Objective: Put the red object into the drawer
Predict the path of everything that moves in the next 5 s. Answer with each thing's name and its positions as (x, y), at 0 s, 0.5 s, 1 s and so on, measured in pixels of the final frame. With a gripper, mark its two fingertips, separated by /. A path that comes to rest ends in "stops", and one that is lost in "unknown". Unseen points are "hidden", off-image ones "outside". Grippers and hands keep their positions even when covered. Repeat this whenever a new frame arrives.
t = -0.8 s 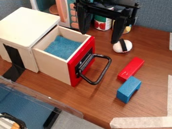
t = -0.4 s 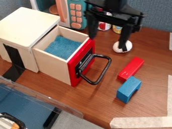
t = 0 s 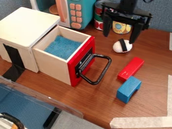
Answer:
red rectangular block: (131, 69) (131, 69) (131, 69) (131, 69) (131, 69) (131, 69) (129, 69) (124, 51) (119, 33) (86, 21) (73, 26)
black robot gripper: (106, 36)/(131, 43) (122, 43)/(144, 52) (124, 53)/(144, 62) (124, 59)/(144, 68) (123, 62)/(143, 71) (122, 66)/(138, 73) (123, 68)/(135, 74) (117, 50)/(132, 54) (111, 33)/(128, 35) (77, 23)/(95, 22) (65, 29)/(82, 27)

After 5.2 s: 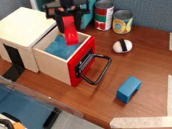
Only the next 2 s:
red rectangular block: (70, 30) (73, 35) (70, 40) (67, 44) (65, 49)
black robot gripper: (62, 33)/(78, 30) (64, 37)/(80, 34) (61, 38)/(78, 36) (57, 40)/(76, 38) (54, 42)/(75, 40)

